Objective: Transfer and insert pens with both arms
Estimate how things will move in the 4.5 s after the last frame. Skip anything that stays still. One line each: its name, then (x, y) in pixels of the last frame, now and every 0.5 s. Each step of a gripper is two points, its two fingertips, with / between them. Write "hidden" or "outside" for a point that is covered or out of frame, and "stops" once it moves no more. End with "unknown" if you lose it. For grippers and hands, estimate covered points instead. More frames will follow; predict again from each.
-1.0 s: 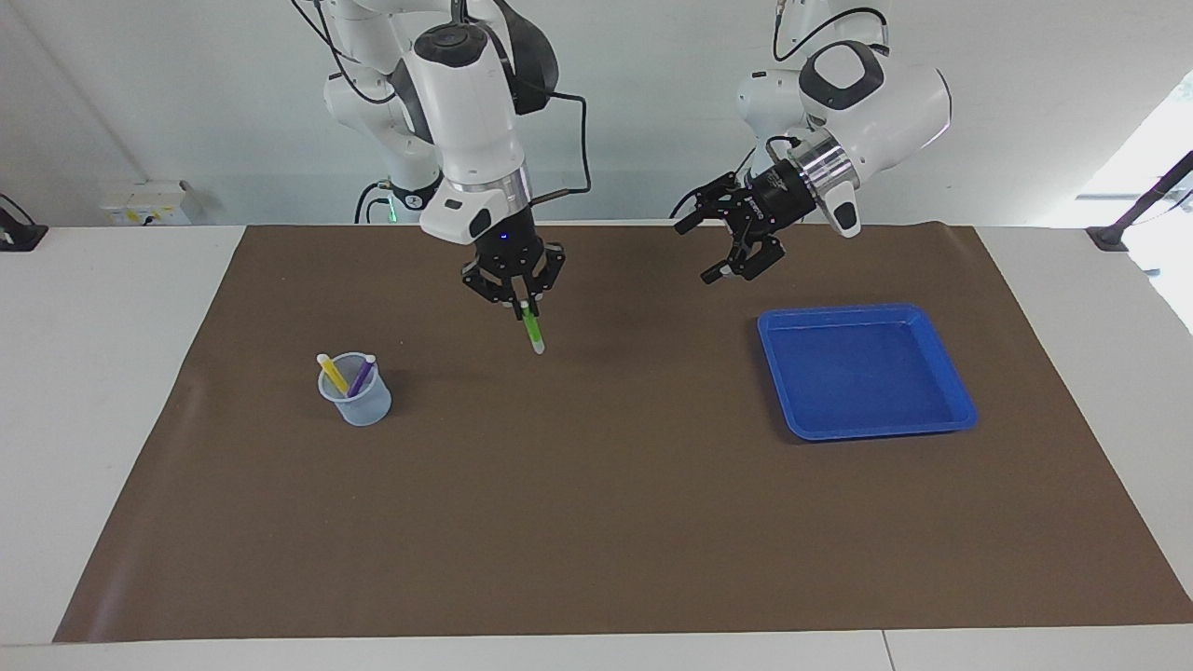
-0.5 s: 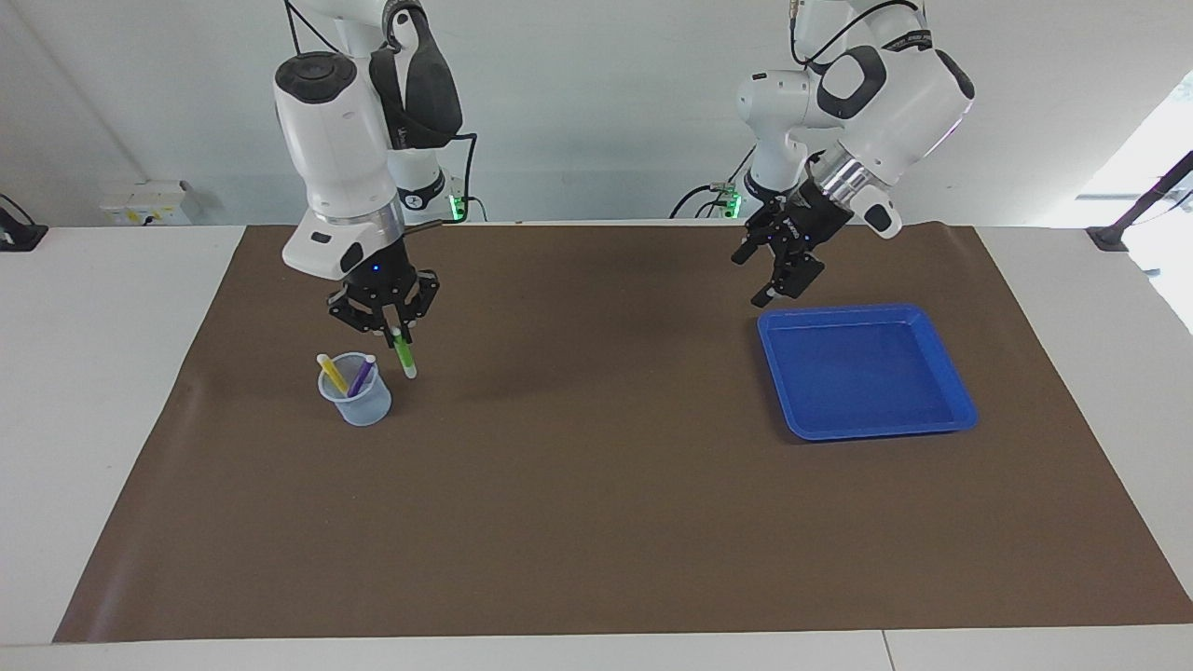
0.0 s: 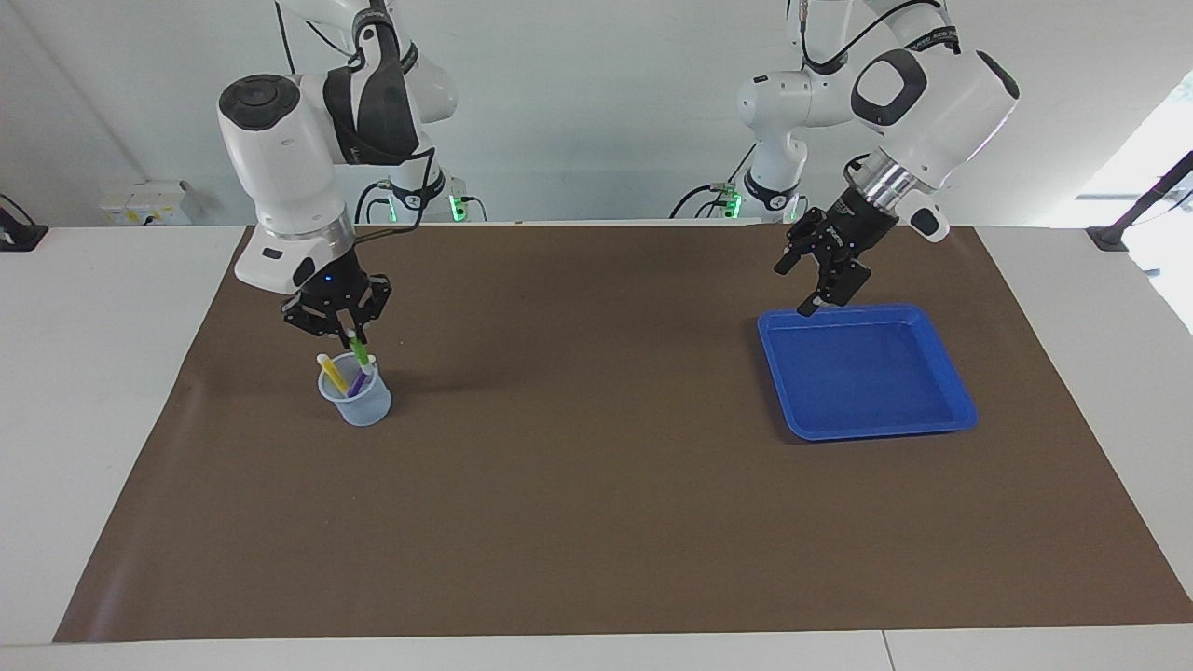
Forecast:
green pen: (362, 360) (346, 375) (357, 382) (362, 387) (360, 395) stops
yellow pen: (335, 376) (335, 376) (337, 380) (345, 385) (351, 398) stops
robot's left gripper: (803, 312)/(780, 274) (811, 313)/(792, 277) (834, 315)/(833, 285) (873, 287)/(908, 264) (893, 239)/(950, 238) (894, 221)/(955, 222) stops
robot's right gripper: (347, 344)/(360, 340) (331, 363)/(344, 359) (345, 370)/(357, 366) (333, 376)/(364, 367) (297, 371)/(360, 358) (259, 332)/(326, 326) (245, 291)/(314, 290) (261, 267)/(329, 266) (284, 267)/(351, 268) (284, 266)/(352, 267)

